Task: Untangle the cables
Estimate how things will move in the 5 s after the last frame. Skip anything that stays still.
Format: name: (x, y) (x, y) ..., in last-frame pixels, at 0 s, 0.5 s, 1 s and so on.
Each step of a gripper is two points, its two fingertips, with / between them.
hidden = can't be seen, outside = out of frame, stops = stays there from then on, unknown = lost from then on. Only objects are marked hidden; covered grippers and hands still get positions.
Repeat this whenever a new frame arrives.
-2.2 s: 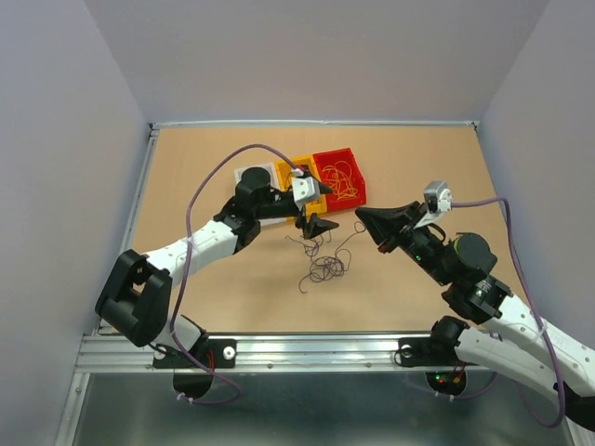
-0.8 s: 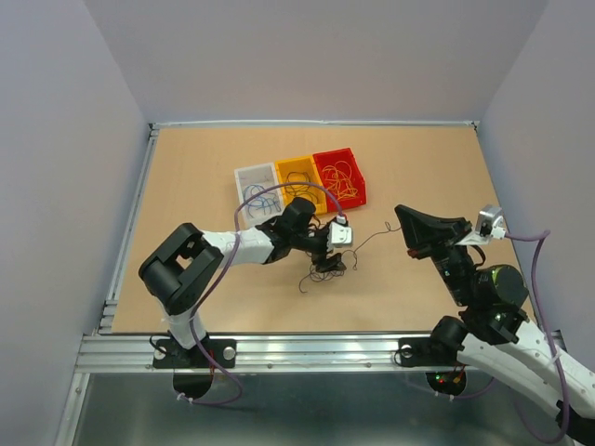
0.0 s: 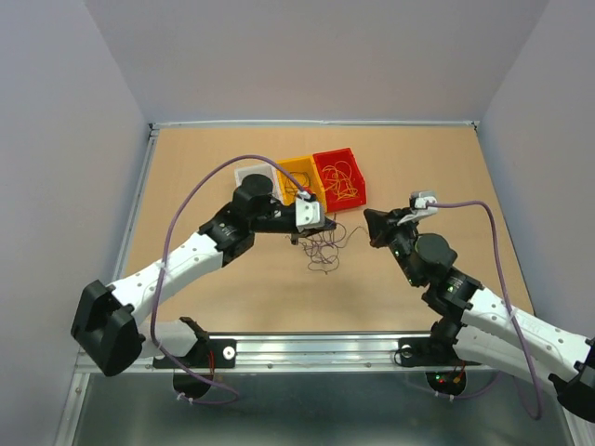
long dark cable: (330, 243) (314, 241) (313, 245) (319, 242) (362, 237) (367, 236) (371, 235) (384, 236) (400, 228) (417, 215) (460, 208)
short dark cable: (319, 249) (310, 244) (310, 249) (315, 250) (344, 263) (345, 266) (345, 265) (343, 266) (332, 252) (317, 230) (312, 220)
short dark cable: (324, 252) (312, 244) (311, 249) (317, 249) (349, 252) (351, 254) (352, 254) (352, 253) (337, 232) (315, 203) (333, 205)
robot's left gripper: (336, 227)/(336, 227) (323, 214)/(323, 214) (325, 222)/(325, 222) (321, 206)/(324, 240) (328, 214)/(331, 246) (340, 235)/(341, 263) (350, 234)/(351, 261) (360, 257)/(360, 258) (345, 226)/(345, 226) (309, 201)/(309, 201) (310, 184)/(311, 186)
robot's right gripper: (364, 209)/(364, 209) (313, 240)/(327, 223) (309, 242)/(320, 226) (325, 223)/(325, 223) (361, 209)/(361, 209) (368, 209)/(368, 209) (375, 209)/(375, 209) (386, 209)/(386, 209) (455, 213)/(455, 213) (494, 204)/(494, 204) (551, 201)/(551, 201)

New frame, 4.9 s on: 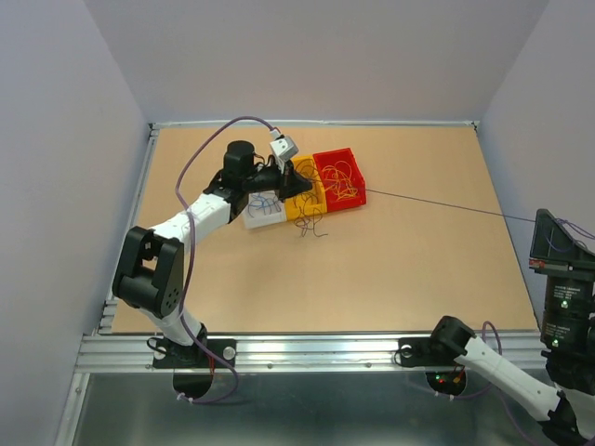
long dark cable: (442, 203) (530, 225) (520, 226) (437, 199) (398, 190) (336, 167) (302, 177) (324, 175) (325, 162) (318, 173) (309, 169)
short dark cable: (309, 219) (325, 225) stops
short dark cable: (308, 190) (430, 263) hidden (469, 315) (476, 311) (478, 317) stops
robot's left gripper: (310, 185)/(310, 185) (292, 178)/(298, 184) (303, 191)/(313, 209) (308, 194)/(315, 222) (310, 197)/(315, 228) (320, 209)/(328, 241) (302, 184)/(322, 210) (304, 197)/(319, 227) (290, 180)/(309, 207) (290, 178)/(311, 203) (302, 185)/(302, 185)
robot's right gripper: (547, 205)/(547, 205) outside (567, 149)/(567, 149) (414, 120)/(414, 120) (371, 123)/(371, 123) (335, 125)/(335, 125) (301, 140)/(301, 140) (326, 125)/(326, 125) (336, 120)/(336, 120) (321, 126)/(321, 126) (319, 126)/(319, 126)

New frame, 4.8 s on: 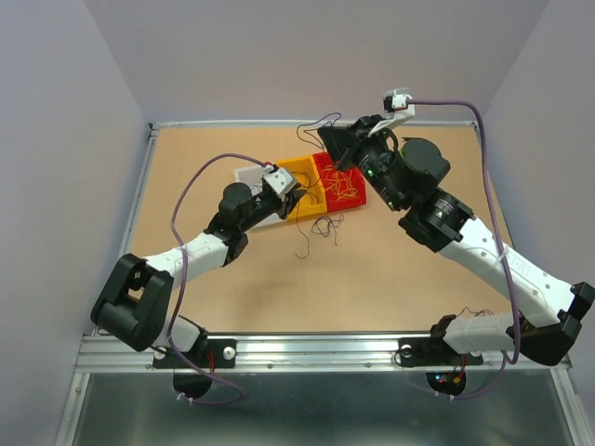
long dark cable: (313, 172) (302, 164) (306, 172) (303, 180) (301, 178) (299, 177) (299, 183) stops
robot's left gripper: (302, 185)/(305, 189) (300, 169)/(300, 169) (307, 157)/(307, 157) (297, 153)/(297, 153) (297, 135)/(297, 135) (297, 145)/(297, 145) (282, 159)/(293, 165) (271, 145)/(289, 155) (280, 158)/(293, 167) (256, 143)/(271, 150) (255, 144)/(270, 151)
robot's right gripper: (318, 127)/(318, 127) (312, 131)/(312, 131) (322, 162)/(322, 162) (323, 180)/(323, 180) (318, 179)/(318, 179) (310, 184)/(310, 184) (303, 195)/(303, 195) (310, 192)/(310, 192) (309, 192)/(309, 192) (308, 183)/(308, 183) (291, 193)/(296, 192)

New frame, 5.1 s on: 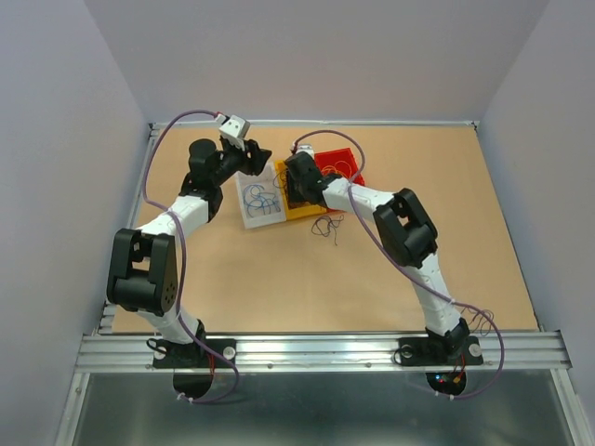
long dark cable: (294, 185) (295, 186) (296, 188) (296, 188) (296, 188) (297, 188) (297, 188) hidden (314, 194) stops
short dark cable: (327, 226) (327, 226) (327, 226) (327, 226) (327, 226) (327, 226) (310, 196) hidden (315, 195) stops
white bin with blue cables: (261, 195) (261, 195) (261, 195) (259, 194) (258, 193) (258, 193) (258, 193) (259, 194) (275, 203) stops
yellow bin: (300, 187) (300, 187) (300, 187) (299, 186) (298, 186) (298, 186) (298, 186) (298, 186) (314, 192) stops
red bin with yellow cables: (339, 179) (339, 179) (339, 179) (338, 179) (337, 179) (337, 179) (337, 179) (337, 179) (352, 182) stops
robot's left gripper: (256, 144)/(271, 151) (258, 148)/(273, 156) (257, 146)/(271, 153) (258, 146)/(273, 153) (258, 146)/(273, 154) (257, 146)/(273, 154) (258, 146)/(273, 154) (258, 147)/(273, 155) (257, 148)/(273, 156) (296, 163)/(310, 178) (332, 195)/(342, 215)
robot's right gripper: (293, 195)/(301, 194) (305, 187)/(319, 185) (297, 172)/(303, 170) (303, 194)/(303, 194) (309, 176)/(329, 174) (315, 215)/(342, 214) (318, 202)/(318, 202) (296, 181)/(297, 181) (309, 177)/(340, 176) (365, 194)/(395, 198) (423, 208)/(452, 228)

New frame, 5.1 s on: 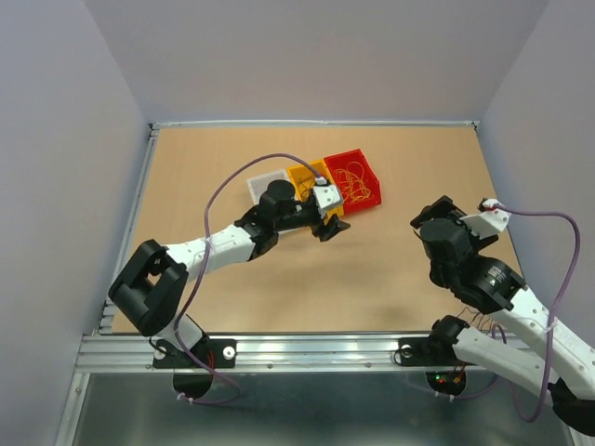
robot's left gripper: (343, 204)/(351, 225) (433, 258)/(435, 279) (461, 302)/(459, 323) (477, 301)/(471, 323) (475, 307)/(468, 325) (468, 289)/(466, 304) (465, 306)/(466, 312) (452, 300)/(452, 300) (395, 210)/(395, 210) (355, 222)/(355, 222) (340, 245)/(340, 245)
robot's right gripper: (428, 207)/(457, 228) (499, 159)/(524, 191) (505, 156)/(533, 183) (523, 152)/(549, 178) (505, 147)/(533, 168) (473, 142)/(505, 159) (448, 134)/(481, 150) (438, 149)/(472, 166) (445, 164)/(471, 190) (477, 241)/(474, 267) (480, 292)/(477, 305)

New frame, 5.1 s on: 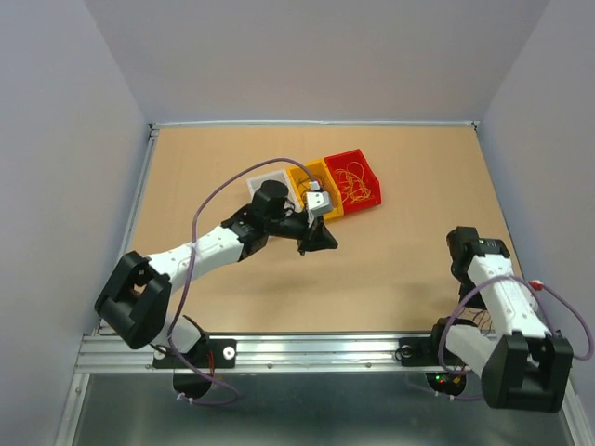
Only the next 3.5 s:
short dark cable: (479, 320) (474, 314) (446, 273) (393, 190) (324, 169) (317, 185) stops
white bin with blue cables: (275, 203) (275, 203) (275, 203) (275, 203) (275, 203) (275, 203) (276, 193) (276, 177)
yellow bin: (314, 192) (314, 192) (314, 192) (314, 192) (314, 192) (314, 192) (315, 186) (317, 177)
robot's left gripper: (338, 245)/(338, 245) (336, 248)/(336, 248) (335, 246)/(335, 246) (302, 207)/(302, 207) (258, 184)/(258, 184) (256, 178)/(256, 178) (253, 177)/(253, 177) (237, 170)/(253, 180)
robot's right gripper: (481, 296)/(478, 310) (489, 310)/(488, 319) (491, 300)/(491, 300) (403, 159)/(403, 159) (332, 138)/(332, 138) (312, 187)/(312, 187) (314, 175)/(314, 175) (315, 183)/(343, 179)

